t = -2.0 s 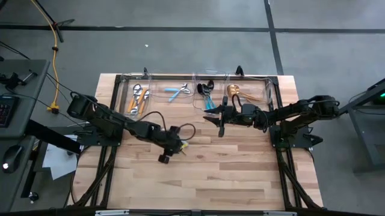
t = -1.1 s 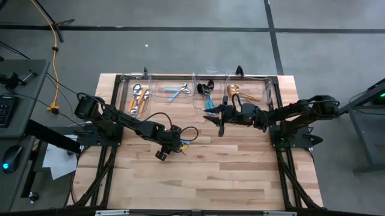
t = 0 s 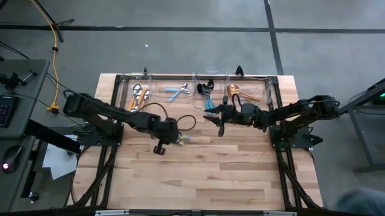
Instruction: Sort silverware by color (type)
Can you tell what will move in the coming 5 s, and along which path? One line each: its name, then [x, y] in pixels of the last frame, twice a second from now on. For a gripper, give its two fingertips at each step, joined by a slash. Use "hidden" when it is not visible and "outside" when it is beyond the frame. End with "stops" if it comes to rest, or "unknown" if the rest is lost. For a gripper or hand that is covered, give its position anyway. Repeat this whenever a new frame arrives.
gold spoon: [174, 140] [171, 128] [178, 116] [183, 116] [189, 118] [190, 119] [193, 119] [193, 119] [197, 117] [208, 114] [215, 112]
robot's left gripper: [173, 140]/[173, 140] [182, 127]/[182, 127] [182, 113]/[182, 113] [188, 113]/[188, 113] [193, 114]/[193, 115] [194, 115]/[194, 115] [196, 117]/[196, 117] [197, 115]/[197, 115] [196, 115]/[197, 118] [184, 112]/[184, 118] [172, 109]/[173, 114]
robot's right gripper: [203, 116]/[204, 111] [203, 116]/[204, 111] [203, 115]/[204, 110] [200, 114]/[201, 109] [194, 116]/[195, 108] [194, 115]/[195, 108] [194, 114]/[195, 107] [194, 112]/[195, 111] [195, 112]/[195, 112] [212, 107]/[212, 107] [219, 110]/[219, 110]

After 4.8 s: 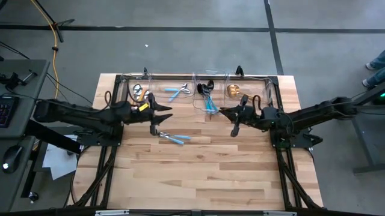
gold spoon: [215, 112] [214, 112] [236, 89] [249, 82] [253, 92] [251, 94] stops
robot's right gripper: [220, 109]/[220, 108] [219, 110]/[219, 110] [226, 80]/[226, 80] [243, 71]/[244, 71] [244, 82]/[245, 82] [242, 87]/[242, 87] [241, 89]/[243, 86] [246, 88]/[249, 84] [231, 90]/[233, 86] [209, 118]/[209, 113] [209, 120]/[209, 114]

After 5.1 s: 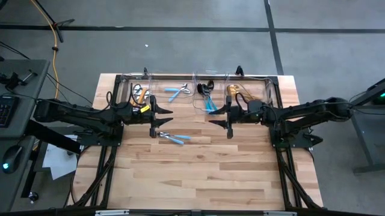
spoon with light blue handle: [171, 139] [171, 139] [171, 139] [171, 139] [171, 139] [172, 139] [173, 139] [173, 139] [173, 139] [174, 134] [175, 126]
robot's left gripper: [173, 113]/[173, 118] [173, 112]/[173, 118] [179, 130]/[178, 135] [177, 140]/[176, 145] [177, 138]/[176, 142] [177, 141]/[176, 146] [176, 139]/[175, 144] [175, 142]/[175, 143] [176, 142]/[176, 142] [184, 134]/[183, 135] [181, 119]/[181, 120]

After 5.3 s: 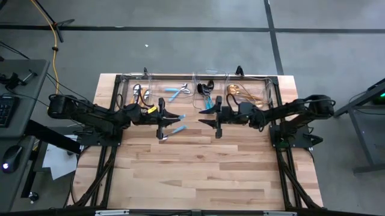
spoon with light blue handle: [175, 122] [176, 119] [179, 120] [183, 121] [183, 121] [183, 121] [183, 122] [183, 122] [183, 122] [173, 117] [164, 115]
robot's left gripper: [181, 118]/[181, 119] [181, 116]/[181, 117] [186, 117]/[186, 118] [188, 117]/[188, 118] [187, 116]/[188, 118] [188, 117]/[188, 119] [188, 118]/[188, 122] [190, 118]/[190, 122] [190, 119]/[190, 120] [181, 112]/[181, 113] [169, 111]/[169, 112]
robot's right gripper: [199, 119]/[199, 113] [198, 120]/[198, 114] [191, 118]/[192, 112] [187, 119]/[187, 113] [187, 117]/[187, 115] [187, 117]/[187, 116] [187, 118]/[187, 117] [187, 119]/[187, 118] [187, 121]/[187, 117] [192, 119]/[192, 111] [201, 112]/[202, 104]

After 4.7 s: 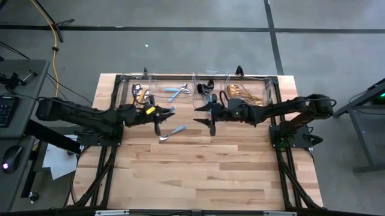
spoon with light blue handle: [167, 115] [161, 115] [164, 115] [164, 112] [166, 97] [168, 82] [170, 85] [170, 87] [171, 88] [170, 91] [169, 93]
robot's left gripper: [175, 111]/[175, 112] [168, 111]/[169, 112] [171, 111]/[171, 113] [171, 111]/[171, 112] [175, 100]/[176, 101] [175, 73]/[175, 74] [174, 84]/[175, 85] [173, 85]/[174, 85] [175, 86]/[175, 88] [173, 90]/[174, 91] [172, 92]/[173, 94]
robot's right gripper: [194, 118]/[194, 110] [212, 107]/[214, 100] [213, 113]/[213, 105] stops

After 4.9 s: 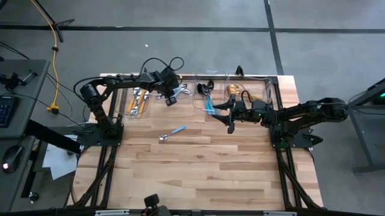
robot's left gripper: [172, 92]/[172, 94] [172, 92]/[173, 93] [171, 90]/[173, 94] [178, 81]/[180, 86] [175, 112]/[175, 119] [172, 110]/[172, 118] [172, 110]/[172, 117] [172, 109]/[172, 117] [172, 109]/[172, 117] [172, 109]/[172, 116] [178, 114]/[178, 121]

